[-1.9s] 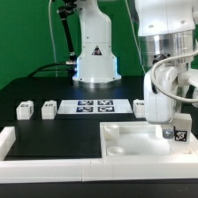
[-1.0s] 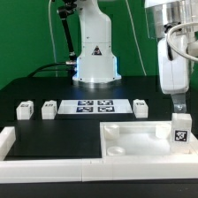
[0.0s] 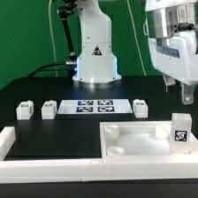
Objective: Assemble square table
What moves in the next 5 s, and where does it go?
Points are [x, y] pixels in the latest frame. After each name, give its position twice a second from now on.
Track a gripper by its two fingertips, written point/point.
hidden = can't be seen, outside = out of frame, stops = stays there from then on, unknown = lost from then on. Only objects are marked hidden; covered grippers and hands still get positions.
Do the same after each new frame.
white tagged table leg: [140, 109] [140, 109] [140, 109] [140, 109] [140, 109] [140, 109] [140, 109] [140, 109] [140, 109] [139, 109] [136, 103]
gripper: [174, 94]/[186, 102] [168, 96]/[191, 101] [149, 100]/[177, 102] [146, 102]/[176, 101] [136, 109]/[162, 108] [135, 106]/[161, 104] [130, 102]/[155, 102] [130, 107]/[154, 108] [129, 107]/[152, 109] [134, 108]/[145, 109] [133, 107]/[144, 108]

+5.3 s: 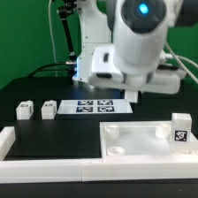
white tagged table leg: [131, 94] [128, 87] [125, 84] [125, 88] [121, 95] [113, 102] [114, 112] [118, 124] [119, 130] [120, 133] [118, 133]
gripper: [125, 93]/[137, 94] [118, 82]/[131, 82] [117, 83]/[132, 84] [117, 84]/[133, 84] [106, 89]/[123, 90] [101, 97]/[119, 98] [109, 108]/[127, 109] [109, 116]/[126, 117] [110, 123]/[127, 125] [111, 127]/[127, 128] [101, 126]/[137, 129]

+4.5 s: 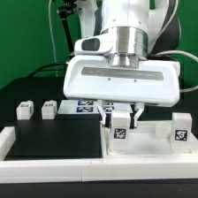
white tagged table leg: [120, 133] [118, 133] [116, 133] stops
gripper: [111, 127]/[127, 128] [101, 126]/[137, 129] [100, 126]/[138, 129] [100, 113]/[138, 114] [91, 118]/[129, 117] [102, 128]/[140, 128] [112, 128]/[129, 129] [113, 127]/[128, 130] [112, 129]/[119, 133] [110, 128]/[120, 135] [108, 128]/[139, 132]

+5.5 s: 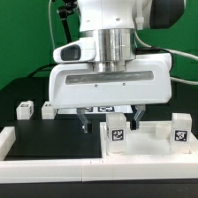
gripper: [93, 132]/[130, 130] [101, 131]/[124, 131] [108, 131]/[122, 133] [117, 129]/[119, 134] [117, 127]/[124, 135] [109, 127]/[137, 133] [99, 129]/[137, 130] [109, 129]/[127, 131] [112, 128]/[122, 132] [115, 128]/[116, 133] [105, 129]/[131, 134]

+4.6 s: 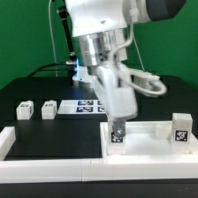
white tagged table leg: [117, 135] [117, 135] [117, 135] [112, 135] [115, 135] [117, 135] [116, 135] stops
gripper: [115, 128]/[117, 133] [104, 130]/[132, 134] [93, 133]/[129, 133] [102, 133]/[120, 134] [107, 132]/[117, 136] [116, 131]/[115, 138] [118, 131]/[114, 137] [122, 110]/[123, 121] [121, 112]/[122, 123] [115, 103]/[135, 107] [107, 104]/[137, 103]

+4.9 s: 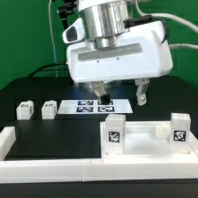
white square tabletop: [149, 143] [149, 143] [149, 143] [149, 143] [149, 142] [148, 142] [148, 142] [130, 138] [111, 135] [92, 131] [79, 134]
white tagged table leg: [115, 135] [115, 135] [115, 135] [115, 135] [115, 135] [115, 135] [115, 135] [107, 131] [105, 129] [110, 124] [108, 116]
white tagged table leg: [180, 134] [180, 134] [180, 134] [180, 134] [180, 133] [179, 133] [179, 133] [164, 124] [147, 116] [126, 108] hidden
gripper: [109, 104]/[136, 105] [90, 111]/[125, 106] [84, 117]/[118, 111] [85, 149]/[118, 147] [90, 150]/[114, 148] [100, 149]/[103, 149] [100, 149]/[103, 149] [92, 147]/[94, 147] [78, 149]/[80, 148] [82, 149]/[83, 148] [85, 150]/[84, 149]

